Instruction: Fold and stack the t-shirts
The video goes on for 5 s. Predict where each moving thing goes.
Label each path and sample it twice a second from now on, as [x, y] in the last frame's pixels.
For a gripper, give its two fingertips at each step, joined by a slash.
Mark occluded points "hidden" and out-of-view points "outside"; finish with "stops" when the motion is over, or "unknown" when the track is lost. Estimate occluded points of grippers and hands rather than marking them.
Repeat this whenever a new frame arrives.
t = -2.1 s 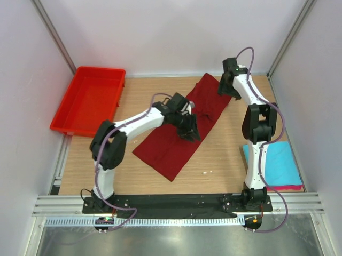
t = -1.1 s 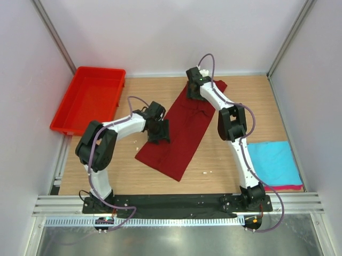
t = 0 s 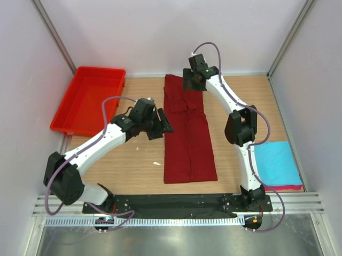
dark red t-shirt: [188, 131] [188, 131] [186, 129] [186, 129] [186, 129] [186, 129] [185, 132] [184, 128] [183, 117] [183, 115] [183, 113]
robot's left gripper: [164, 136]/[174, 131] [156, 149]/[166, 143] [161, 145]/[170, 139] [160, 166]/[168, 162] [163, 172]/[169, 169] [164, 174]/[170, 171] [165, 176]/[165, 176] [171, 173]/[171, 173] [166, 130]/[166, 130] [166, 124]/[166, 124] [162, 124]/[166, 120]
robot's right gripper: [184, 90]/[196, 90] [179, 107]/[187, 106] [177, 103]/[190, 103] [211, 132]/[221, 135] [212, 161]/[219, 163] [212, 166]/[218, 169] [212, 170]/[212, 170] [214, 170]/[214, 170] [204, 128]/[204, 128] [204, 117]/[204, 117] [205, 113]/[207, 115]

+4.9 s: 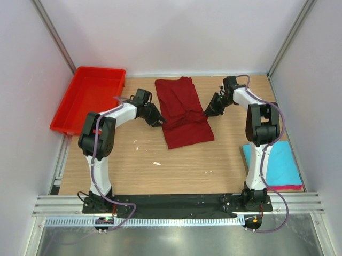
robot's left gripper: [163, 125]/[166, 122] [168, 115]/[172, 113] [178, 131]/[181, 130] [178, 125]/[181, 123] [176, 121]/[182, 118] [162, 113]/[169, 111] [156, 123]/[162, 120] [161, 120]/[162, 119] [160, 112]/[160, 112] [162, 110]/[162, 109] [157, 114]/[161, 112]
robot's right gripper: [204, 114]/[206, 116] [206, 111]/[212, 114] [197, 126]/[199, 126] [192, 103]/[195, 104] [199, 113]/[207, 115] [199, 111]/[205, 113] [196, 111]/[201, 112] [197, 110]/[199, 110] [201, 107]/[201, 107] [200, 101]/[201, 102] [207, 103]/[214, 105]

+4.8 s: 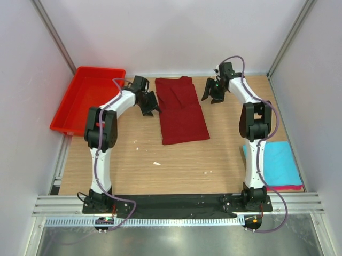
dark red t-shirt: [181, 111] [181, 111] [180, 115] [177, 133] [177, 133] [178, 131] [178, 130] [179, 130] [179, 129] stops
robot's left gripper: [154, 115]/[161, 111] [177, 127]/[178, 126] [172, 141]/[173, 141] [161, 156]/[165, 155] [181, 140]/[182, 139] [175, 137]/[177, 136] [168, 136]/[170, 135] [165, 135]/[167, 134] [162, 134]/[165, 133] [156, 133]/[161, 131] [159, 145]/[162, 144]
robot's right gripper: [202, 100]/[211, 103] [196, 124]/[198, 125] [197, 140]/[198, 141] [197, 157]/[200, 160] [184, 136]/[184, 136] [189, 132]/[189, 132] [185, 127]/[185, 127] [193, 128]/[193, 129] [195, 125]/[196, 126] [200, 124]/[204, 126] [185, 141]/[187, 142]

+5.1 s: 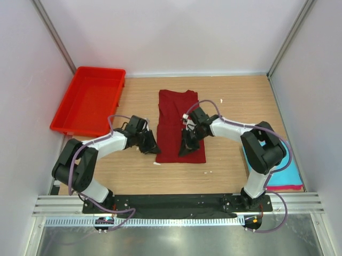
dark red t-shirt: [181, 127] [181, 127] [181, 127] [181, 127] [181, 127] [181, 127] [181, 128] [180, 129] [179, 141] [177, 146] [174, 135]
robot's left gripper: [159, 152]/[160, 151] [158, 154]/[159, 154] [152, 157]/[158, 152] [154, 166]/[159, 159] [159, 162]/[162, 156] [159, 162]/[162, 157] [160, 161]/[162, 159] [159, 160]/[159, 160] [160, 175]/[160, 175] [160, 174]/[160, 174] [155, 136]/[155, 136]
robot's right gripper: [179, 155]/[180, 155] [180, 164]/[180, 164] [196, 149]/[207, 153] [205, 159]/[211, 165] [204, 157]/[210, 162] [203, 156]/[208, 161] [203, 158]/[205, 161] [205, 160]/[205, 160] [205, 173]/[205, 173] [208, 173]/[208, 173] [198, 139]/[198, 139]

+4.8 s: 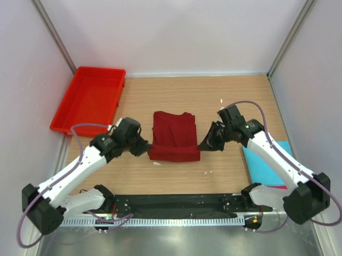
dark red t-shirt: [174, 137] [174, 132] [174, 130] [174, 130] [174, 130] [174, 130] [174, 130] [174, 130] [172, 128] [170, 121] [169, 113]
robot's left gripper: [151, 147]/[151, 147] [156, 119]/[156, 119] [156, 104]/[162, 98] [153, 101]/[161, 98] [156, 111]/[162, 110] [154, 118]/[161, 116] [156, 117]/[161, 115] [158, 115]/[159, 115] [155, 109]/[155, 109] [154, 100]/[154, 100] [152, 91]/[157, 90]
robot's right gripper: [199, 148]/[199, 148] [196, 124]/[196, 124] [196, 108]/[201, 113] [195, 102]/[204, 107] [193, 112]/[201, 114] [194, 117]/[203, 120] [193, 117]/[200, 119] [193, 117]/[196, 118] [194, 115]/[194, 115] [194, 107]/[194, 107] [191, 101]/[197, 102]

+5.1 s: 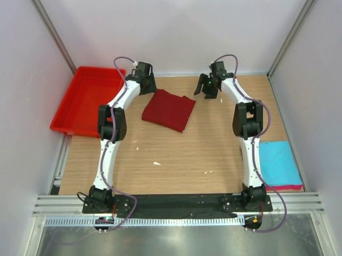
dark red t-shirt: [169, 110] [169, 111] [169, 112] [169, 123] [176, 149] [176, 149] [176, 149] [176, 149] [176, 149] [175, 147] [175, 137]
robot's left gripper: [147, 93]/[155, 91] [140, 89]/[153, 87] [144, 111]/[153, 109] [150, 135]/[151, 135] [144, 146]/[155, 142] [156, 125]/[164, 123] [156, 127]/[163, 126] [155, 128]/[162, 127] [159, 130]/[159, 130] [156, 124]/[156, 124] [157, 116]/[157, 116]
robot's right gripper: [194, 95]/[204, 98] [189, 104]/[199, 108] [184, 123]/[189, 126] [190, 135]/[190, 135] [199, 149]/[206, 151] [202, 136]/[208, 138] [199, 134]/[204, 136] [196, 129]/[204, 132] [199, 132]/[200, 133] [202, 129]/[202, 129] [198, 118]/[198, 118]

